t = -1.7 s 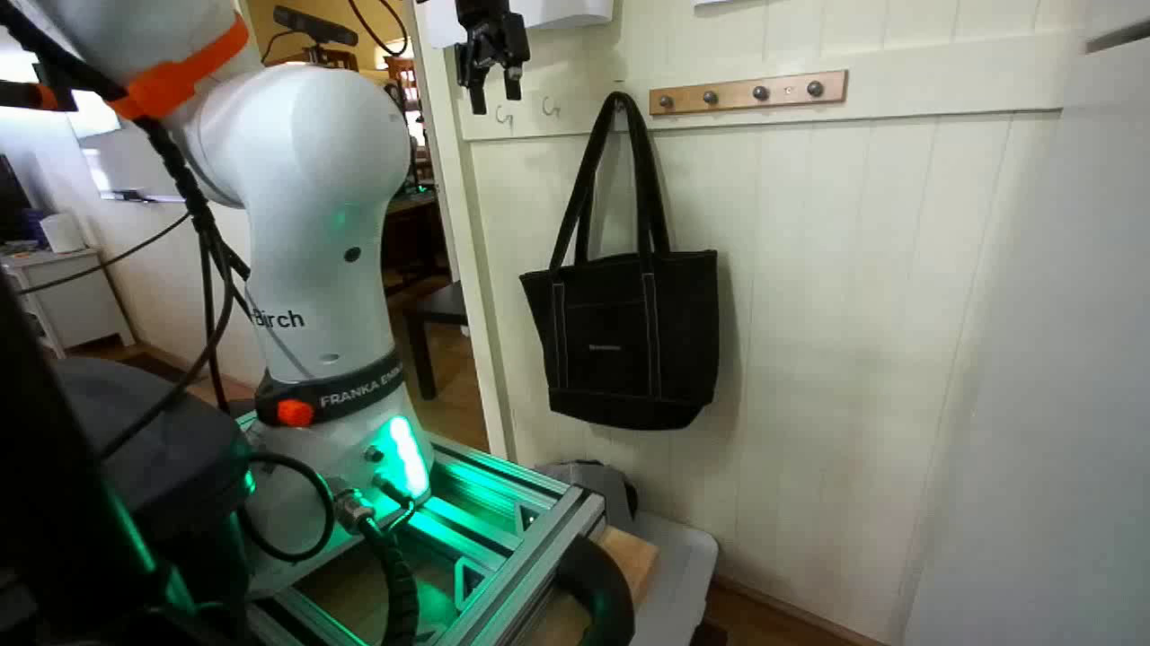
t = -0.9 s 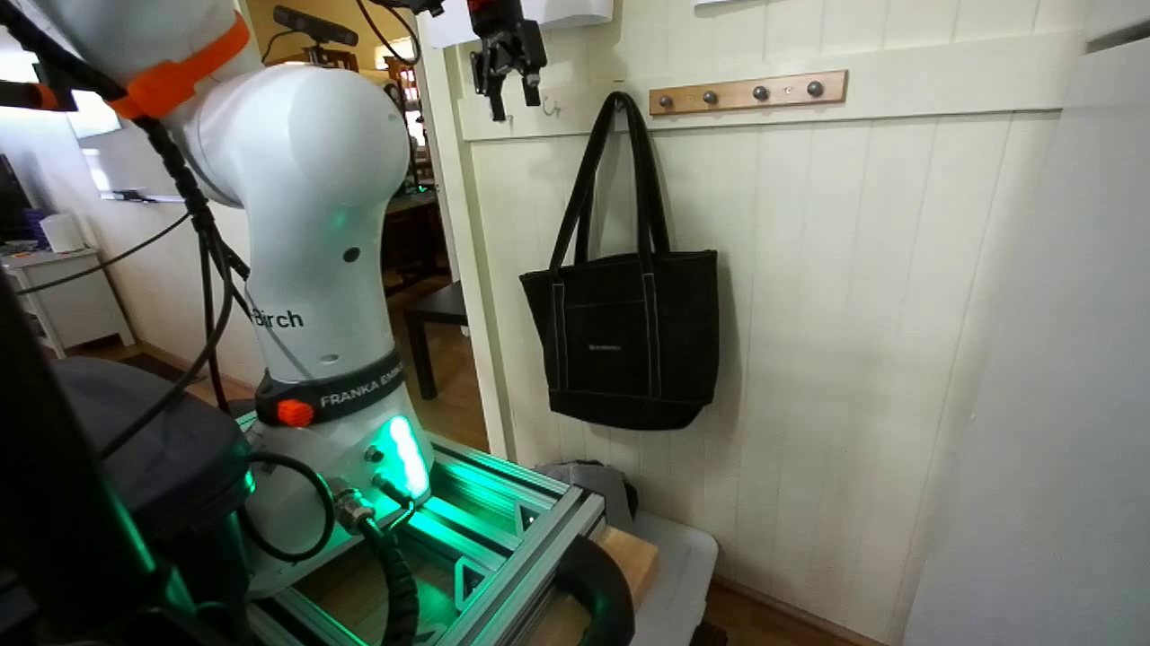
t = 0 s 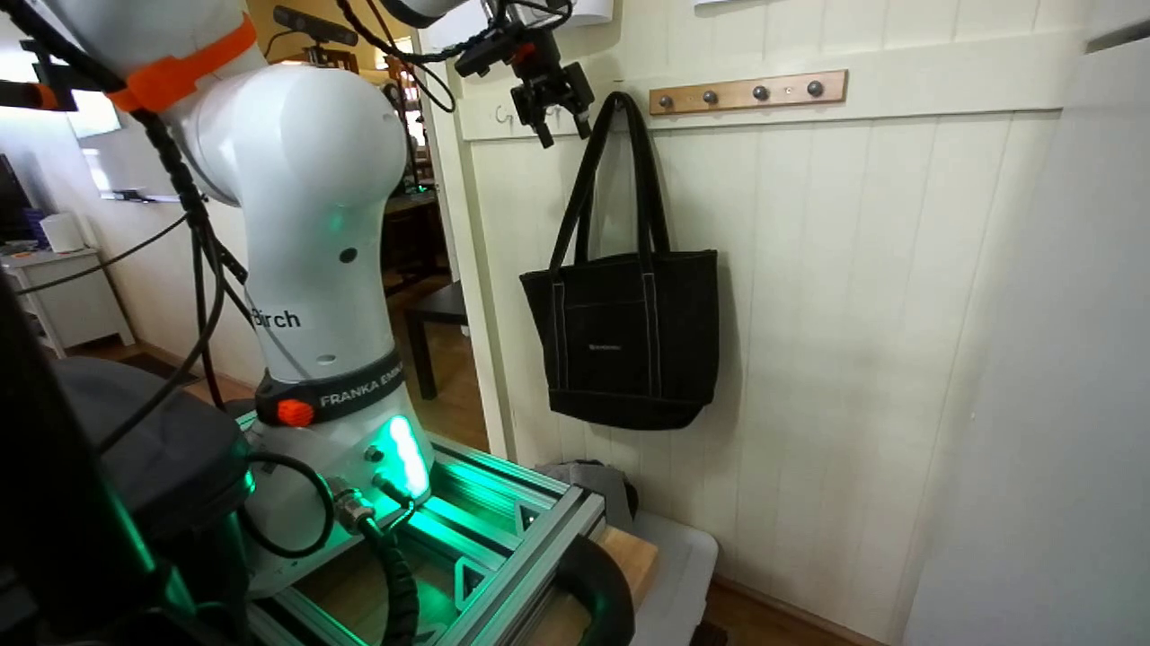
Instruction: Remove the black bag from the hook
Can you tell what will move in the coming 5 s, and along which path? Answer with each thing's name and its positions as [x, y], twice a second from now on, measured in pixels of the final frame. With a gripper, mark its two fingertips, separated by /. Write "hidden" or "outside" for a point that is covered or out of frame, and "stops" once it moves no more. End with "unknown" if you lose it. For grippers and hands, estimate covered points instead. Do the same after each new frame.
gripper: [588, 137]/[552, 147] [610, 149]/[575, 155] [626, 154]/[590, 159] [626, 153]/[590, 159] [636, 146]/[599, 153] [653, 155]/[614, 159] [657, 161]/[617, 166] [665, 154]/[624, 158] [660, 162]/[619, 165] [658, 172]/[623, 174] [641, 192]/[630, 193]

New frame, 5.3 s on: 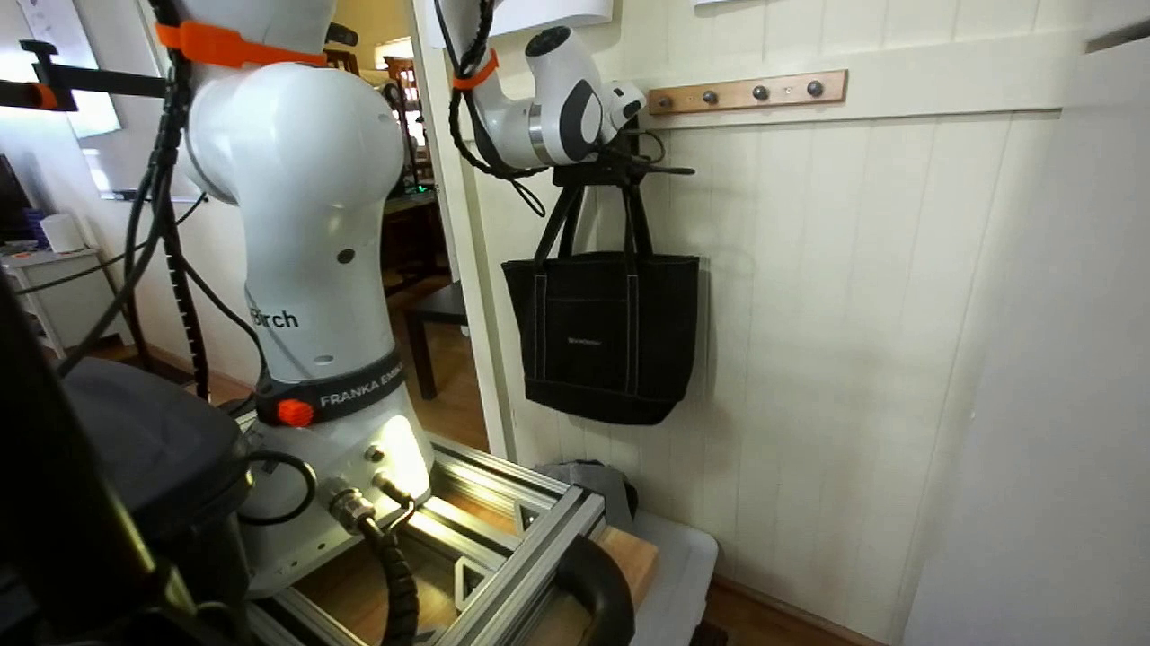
black tote bag: [604, 312] [607, 305] [627, 294] [609, 287] [603, 288] [608, 296] [600, 311] [600, 331] [601, 353] [605, 366] [606, 367]
gripper: [632, 193]/[630, 193] [630, 179]/[628, 179] [633, 163]/[631, 163] [611, 159]/[609, 159] [597, 149]/[595, 149] [607, 148]/[604, 147] [600, 170]/[598, 169] [597, 188]/[595, 188] [601, 215]/[599, 214] [601, 227]/[599, 226] [598, 229]/[596, 228]

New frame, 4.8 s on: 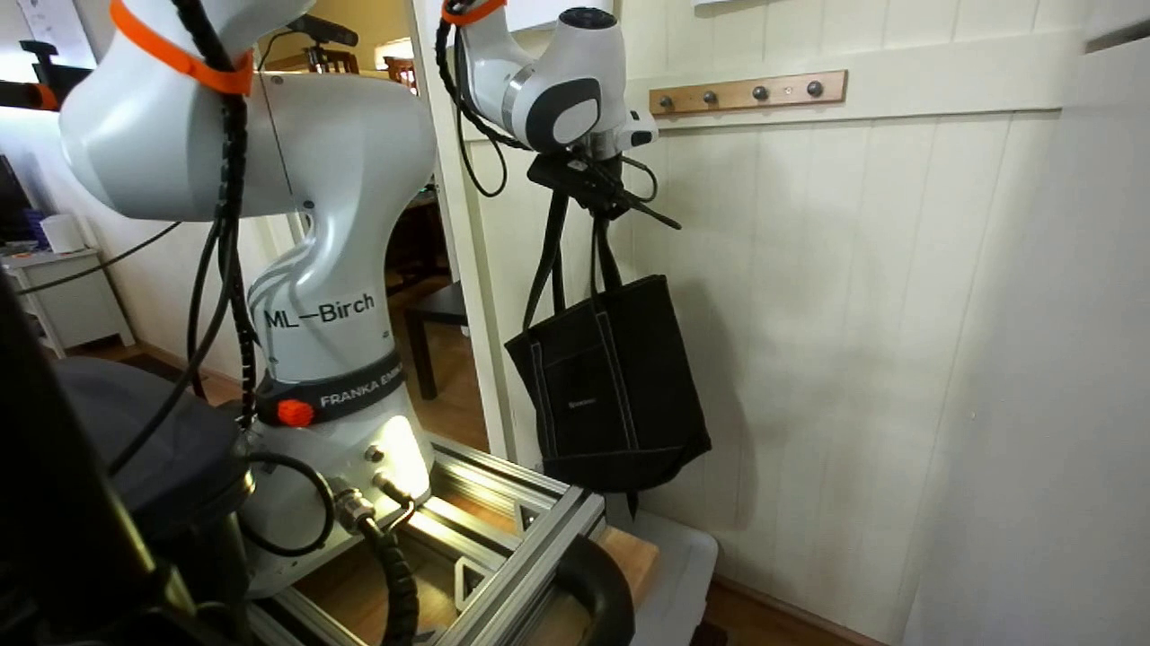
black tote bag: [607, 366] [604, 369] [601, 373] [596, 384] [592, 389] [597, 393] [595, 401] [595, 407] [596, 411] stops
gripper: [601, 228]/[599, 227] [597, 230]/[595, 229] [595, 242]/[593, 241] [590, 258]/[588, 257] [591, 264]/[589, 263] [595, 275]/[593, 274] [592, 287]/[591, 286] [597, 295]/[595, 293] stops

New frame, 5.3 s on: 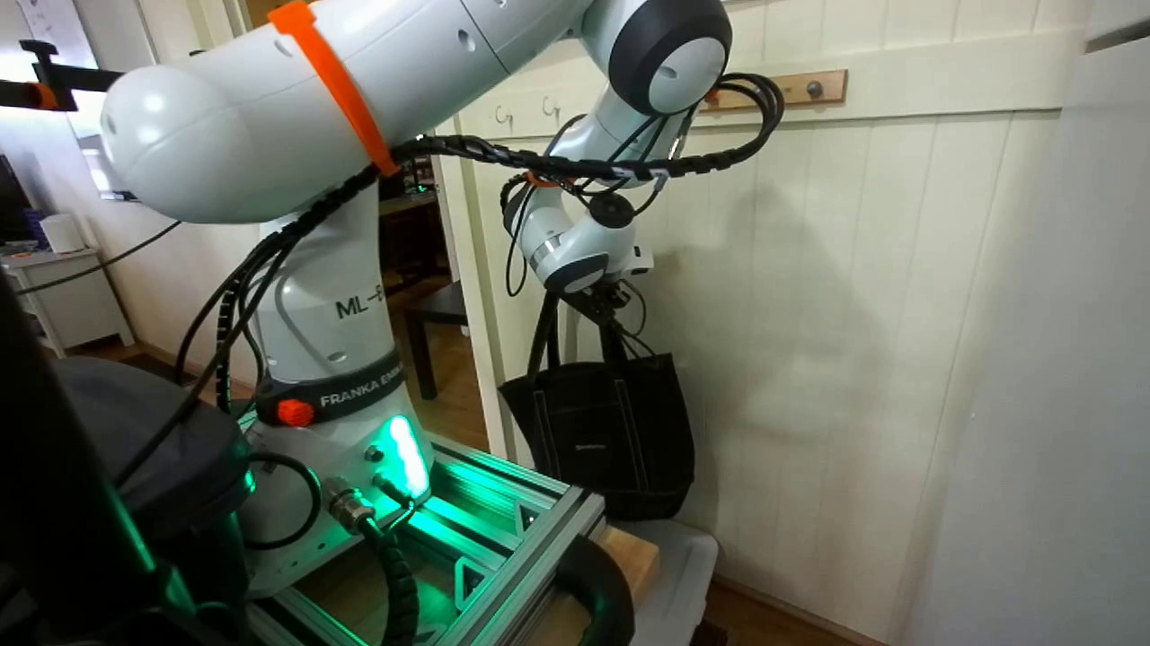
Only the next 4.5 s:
black tote bag: [600, 422] [616, 431] [631, 440] [648, 451] [672, 471] [670, 481] stops
gripper: [600, 306]/[589, 299] [609, 309]/[581, 290] [613, 310]/[582, 288] [617, 302]/[584, 283] [617, 297]/[584, 278] [619, 293]/[586, 275] [626, 291]/[593, 275] [618, 287]/[584, 271] [614, 276]/[578, 262] [626, 279]/[587, 266]

